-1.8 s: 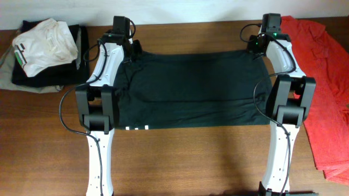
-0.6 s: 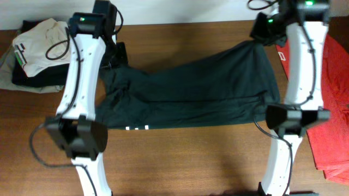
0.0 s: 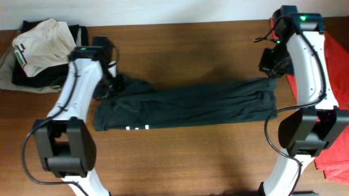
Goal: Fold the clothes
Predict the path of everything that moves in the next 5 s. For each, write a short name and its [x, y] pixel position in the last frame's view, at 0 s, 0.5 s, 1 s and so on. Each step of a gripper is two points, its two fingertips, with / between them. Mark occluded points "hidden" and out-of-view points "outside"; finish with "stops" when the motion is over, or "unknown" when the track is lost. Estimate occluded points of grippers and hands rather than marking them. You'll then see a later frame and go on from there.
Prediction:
dark green Nike T-shirt: [184, 105] [183, 106] [183, 106] [182, 107] [182, 107] [182, 107] [182, 107] [182, 107] [182, 106] [183, 105] [166, 106]
robot's left gripper: [118, 97]/[118, 97] [107, 114]/[108, 114] [114, 84]/[114, 84] [130, 107]/[130, 107] [95, 108]/[95, 108] [80, 98]/[105, 86] [80, 98]/[106, 86] stops
robot's right gripper: [271, 77]/[271, 77] [268, 96]/[268, 96] [261, 84]/[268, 85] [243, 111]/[243, 111] [248, 106]/[249, 106] [286, 95]/[307, 112] [272, 95]/[291, 107] [265, 101]/[283, 111] [243, 102]/[255, 107] [263, 97]/[264, 97] [205, 97]/[205, 97]

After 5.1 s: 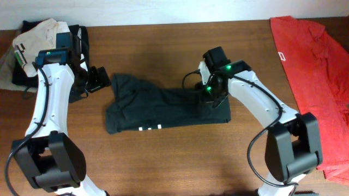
dark green Nike T-shirt: [165, 106] [165, 106] [165, 106] [165, 106] [165, 106] [165, 106] [165, 106] [165, 106] [165, 106] [167, 106] [136, 101]
robot's left gripper: [83, 97]/[108, 85] [83, 97]/[108, 85] [83, 98]/[108, 86] [86, 99]/[111, 86] [89, 95]/[113, 84] [102, 100]/[123, 92] [99, 105]/[120, 97] [103, 107]/[122, 99] [106, 105]/[121, 94] [132, 102]/[132, 102] [103, 84]/[104, 84]
robot's right gripper: [198, 100]/[202, 99] [201, 94]/[215, 94] [171, 115]/[177, 114] [220, 75]/[243, 83] [257, 70]/[277, 84] stops

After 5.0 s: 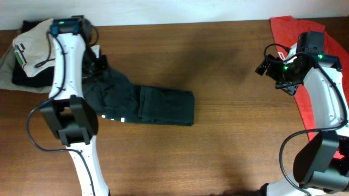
dark green Nike T-shirt: [136, 101] [162, 104] [170, 107] [176, 107] [176, 106] [176, 108] [175, 107] [175, 104] [175, 105] stops
robot's left gripper: [103, 84]/[104, 84] [159, 86]/[159, 86] [179, 102]/[182, 103] [192, 102]/[204, 105] [139, 91]/[157, 91] [179, 107]/[179, 107] [207, 116]/[211, 118] [159, 79]/[177, 79] [161, 91]/[179, 92] [191, 95]/[191, 95] [208, 95]/[209, 95]

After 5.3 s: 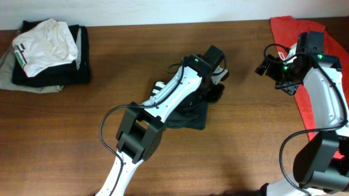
dark green Nike T-shirt: [177, 107] [177, 106] [177, 107] [177, 107] [178, 110] [181, 115] [181, 117] [181, 117] [181, 117] [167, 101] [124, 63]
robot's left gripper: [216, 99]/[218, 100] [135, 71]/[159, 71] [117, 91]/[141, 87] [153, 107]/[176, 107] [177, 116]/[177, 116] [202, 132]/[202, 132] [180, 107]/[193, 110] [135, 98]/[151, 93] [160, 105]/[173, 102] [157, 89]/[158, 88] [101, 47]/[103, 48]

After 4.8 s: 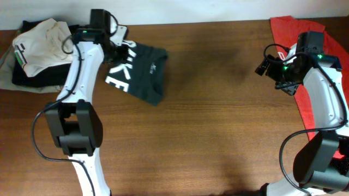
dark green Nike T-shirt: [138, 71] [96, 48] [59, 30] [44, 44] [41, 45] [41, 45] [40, 46] stops
robot's left gripper: [124, 58]/[125, 58] [68, 26]/[70, 26] [31, 25]/[33, 24] [17, 52]/[20, 51] [6, 49]/[15, 46] [25, 42]/[25, 42] [14, 23]/[14, 23] [56, 37]/[56, 37] [47, 10]/[58, 8] [58, 15]/[78, 9] [58, 14]/[78, 9]
robot's right gripper: [256, 71]/[277, 85] [256, 71]/[277, 85] [256, 71]/[277, 85] [256, 71]/[277, 85] [256, 71]/[277, 85] [256, 71]/[277, 85] [256, 71]/[277, 85] [256, 71]/[277, 85] [256, 69]/[276, 84] [260, 77]/[284, 89] [268, 92]/[296, 99]

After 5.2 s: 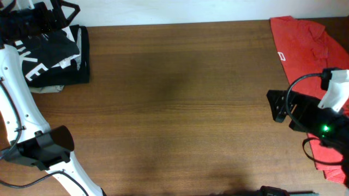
robot's left gripper: [58, 14]/[78, 9] [58, 15]/[78, 9] [58, 15]/[78, 9] [58, 15]/[78, 9] [58, 15]/[78, 9] [58, 15]/[78, 9] [58, 15]/[78, 9] [114, 59]/[140, 60] [109, 102]/[138, 110] [93, 114]/[125, 120] [85, 125]/[115, 124]
robot's right gripper: [269, 94]/[298, 100] [256, 121]/[286, 118] [238, 119]/[265, 111] [247, 113]/[273, 109] [242, 118]/[267, 118] stops

